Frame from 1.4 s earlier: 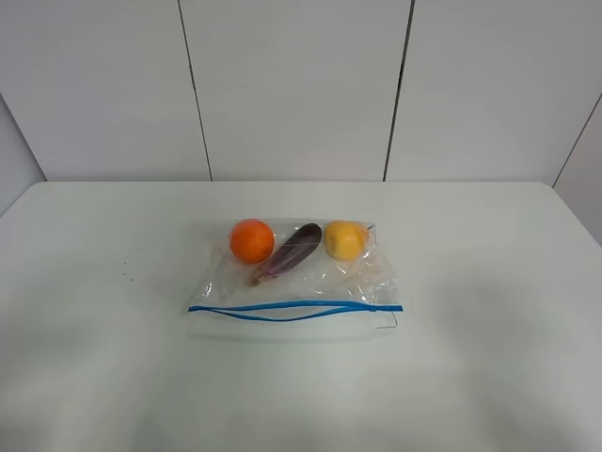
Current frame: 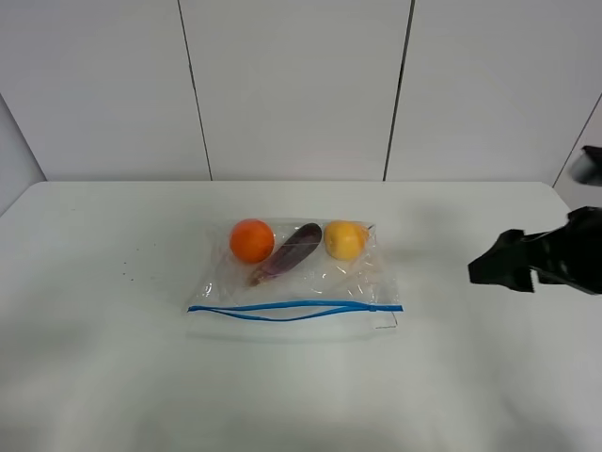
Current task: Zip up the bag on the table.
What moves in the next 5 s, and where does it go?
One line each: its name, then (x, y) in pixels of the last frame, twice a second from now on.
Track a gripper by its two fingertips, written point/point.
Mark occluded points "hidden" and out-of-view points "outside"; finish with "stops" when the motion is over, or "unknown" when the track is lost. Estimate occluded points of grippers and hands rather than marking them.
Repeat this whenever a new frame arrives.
right gripper: (469, 273)/(539, 278) (435, 278)/(483, 290) (401, 283)/(427, 301) (373, 283)/(391, 304) (364, 280)/(381, 300) (368, 283)/(379, 298) (371, 288)/(376, 297) stops

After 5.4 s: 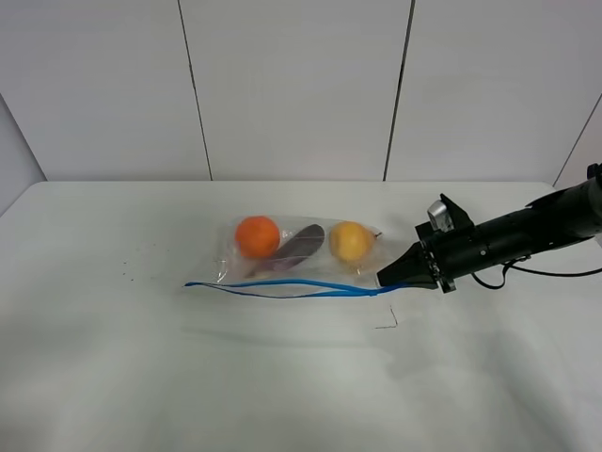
clear zip bag with blue zipper: (298, 255) (300, 253) (300, 251) (300, 247) (303, 237) (305, 234) stops
orange: (257, 237) (260, 236) hidden hidden (264, 227) (266, 226) stops
left gripper: outside (46, 223)/(42, 245) (201, 206)/(208, 252) (305, 205)/(313, 262) (348, 212)/(348, 263) (364, 211)/(361, 258) (368, 214)/(363, 256) (365, 215)/(361, 250) (367, 227)/(365, 239) (364, 232)/(364, 235) (357, 231)/(357, 234)
right gripper: (377, 278)/(380, 284) (378, 274)/(381, 280) (378, 270)/(380, 276) (378, 259)/(380, 266) (376, 237)/(378, 243) (374, 228)/(376, 234) stops

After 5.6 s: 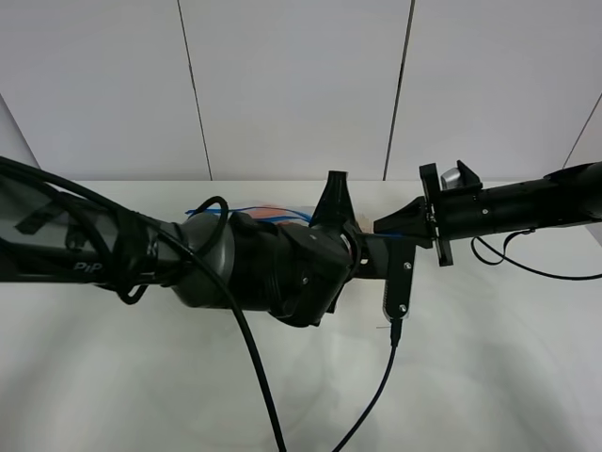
clear zip bag with blue zipper: (309, 230) (318, 228) (320, 227) (323, 226) (323, 225) (323, 225) stops
orange: (270, 224) (279, 220) (280, 217) (284, 215) stops
left gripper: (350, 229)/(350, 232) (312, 216)/(312, 219) (276, 206)/(276, 208) (249, 198)/(249, 201) (238, 195)/(238, 198) (235, 193)/(235, 196) (235, 193)/(235, 196) (235, 193)/(235, 196) (224, 191)/(227, 206) (221, 187)/(225, 218) (220, 185)/(225, 230)
right gripper: (373, 226)/(374, 232) (382, 229)/(383, 235) (383, 229)/(384, 235) (384, 229)/(385, 235) (384, 229)/(385, 235) (384, 229)/(385, 235) (383, 228)/(384, 235) (383, 227)/(384, 233) (385, 230)/(386, 236) stops

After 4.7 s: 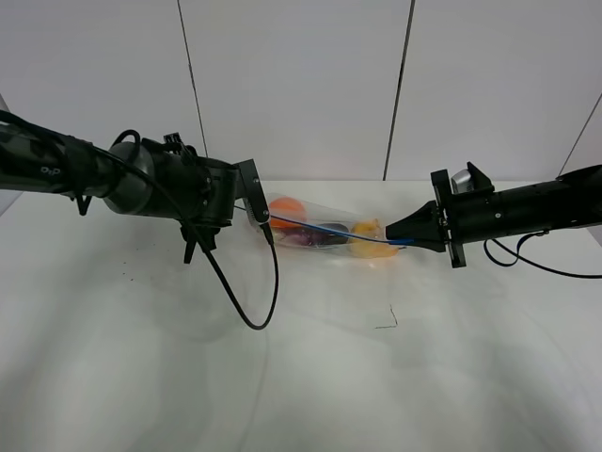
left gripper: (222, 186)/(226, 222) (219, 184)/(224, 234) (208, 176)/(222, 230) (171, 175)/(163, 215) (101, 182)/(32, 188) (52, 229)/(1, 236) outside outside outside outside outside
right gripper: (386, 232)/(387, 238) (386, 232)/(387, 238) (386, 232)/(387, 238) (386, 233)/(387, 240) (387, 238)/(388, 244) (387, 238)/(388, 245) (387, 238)/(388, 245) (387, 238)/(388, 245) (387, 238)/(388, 245) (384, 233)/(391, 249) (379, 226)/(396, 256)

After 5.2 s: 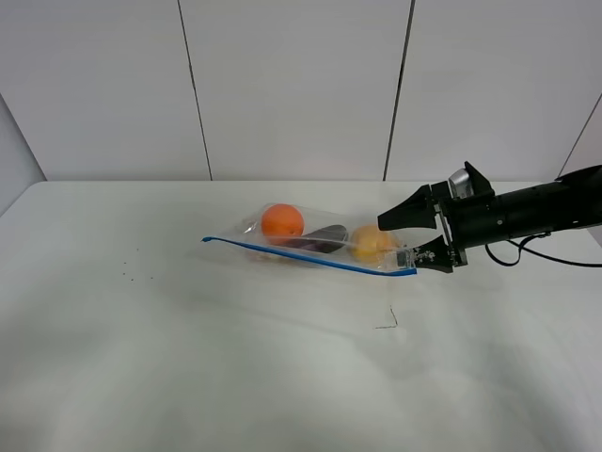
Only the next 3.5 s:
clear zip bag with blue zipper: (315, 240) (316, 249) (316, 266) (316, 273) stops
orange: (282, 224) (281, 227) (279, 235) (277, 240) stops
purple eggplant: (309, 243) (308, 246) (311, 254) (313, 258) stops
right gripper: (378, 223)/(397, 258) (389, 227)/(417, 255) (450, 218)/(502, 226) (522, 205)/(581, 205) (570, 259)/(600, 262) outside outside outside

